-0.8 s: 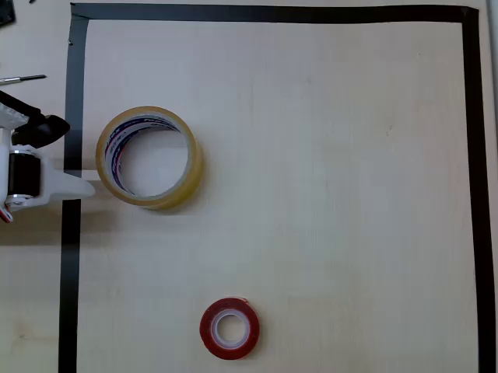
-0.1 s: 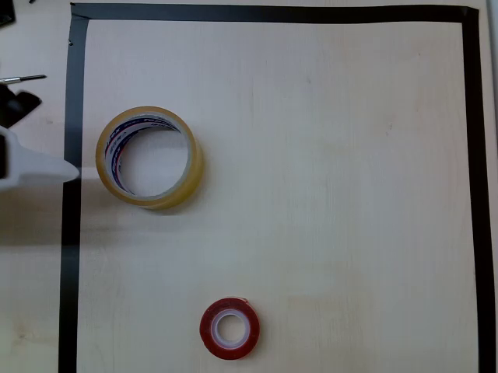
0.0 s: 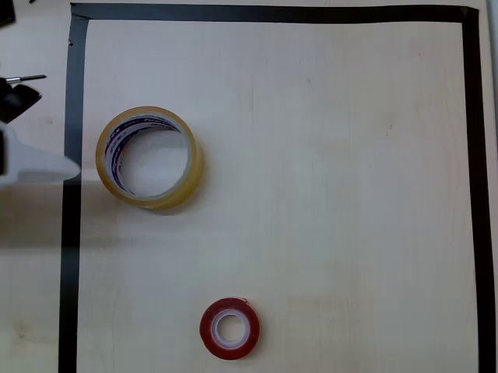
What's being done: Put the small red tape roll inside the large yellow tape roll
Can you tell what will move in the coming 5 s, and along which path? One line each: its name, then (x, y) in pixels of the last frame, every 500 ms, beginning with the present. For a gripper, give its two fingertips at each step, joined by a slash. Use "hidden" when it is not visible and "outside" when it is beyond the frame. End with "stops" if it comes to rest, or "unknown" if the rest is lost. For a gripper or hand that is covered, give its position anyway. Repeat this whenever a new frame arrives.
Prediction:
small red tape roll: (230, 328) (230, 328) (230, 328) (230, 328) (230, 328) (230, 328) (230, 328) (225, 304) (213, 245) (191, 188) (147, 156)
gripper: (78, 171)/(78, 171) (160, 219)/(160, 219) (200, 262)/(200, 262) (209, 289)/(209, 289) (211, 303)/(211, 303) (209, 305)/(230, 319) (203, 309)/(231, 328) (201, 312)/(210, 318) (204, 300)/(214, 307) (156, 178)/(168, 180) (109, 163)/(121, 164)

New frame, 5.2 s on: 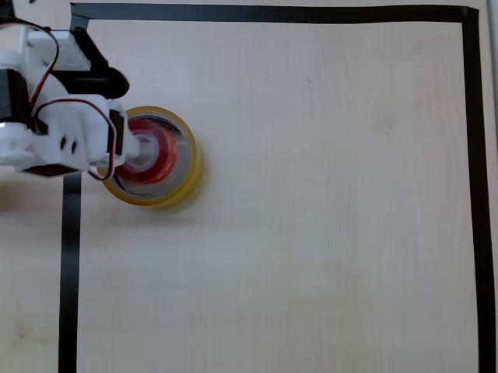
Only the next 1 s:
gripper: (116, 152)/(127, 153) (122, 152)/(160, 153) (69, 150)/(69, 150)

